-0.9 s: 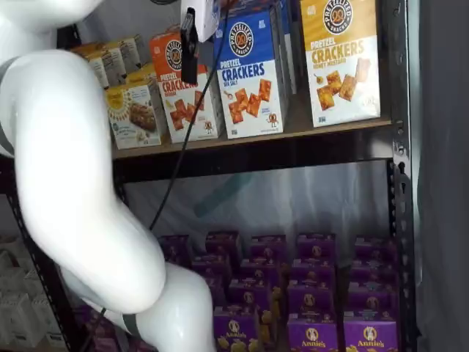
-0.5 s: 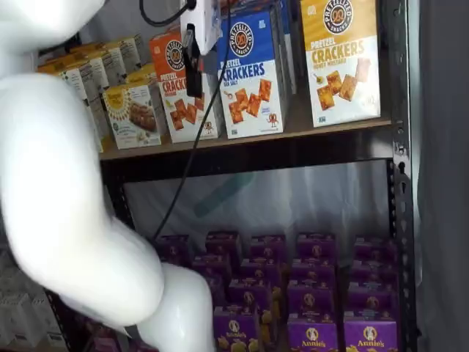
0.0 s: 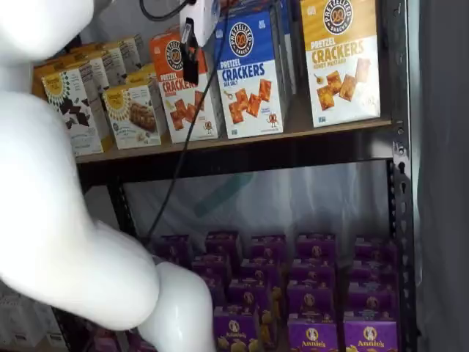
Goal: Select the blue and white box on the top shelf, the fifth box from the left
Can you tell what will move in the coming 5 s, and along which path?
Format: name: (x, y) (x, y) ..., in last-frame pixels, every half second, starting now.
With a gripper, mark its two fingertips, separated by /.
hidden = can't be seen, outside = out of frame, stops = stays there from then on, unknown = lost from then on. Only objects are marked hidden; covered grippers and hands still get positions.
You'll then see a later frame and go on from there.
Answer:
blue and white pretzel crackers box: (251, 73) (251, 73) (251, 73) (251, 73) (251, 73) (251, 73) (249, 74) (248, 75) (250, 73) (250, 73) (241, 79)
robot gripper: (191, 83)/(203, 71) (197, 56)/(207, 47) (208, 45)/(216, 39) (217, 39)/(224, 34) (223, 41)/(230, 35) (229, 43)/(236, 37) (229, 49)/(237, 40) (231, 51)/(237, 42) (232, 48)/(239, 40) (232, 48)/(239, 40) (224, 51)/(231, 42)

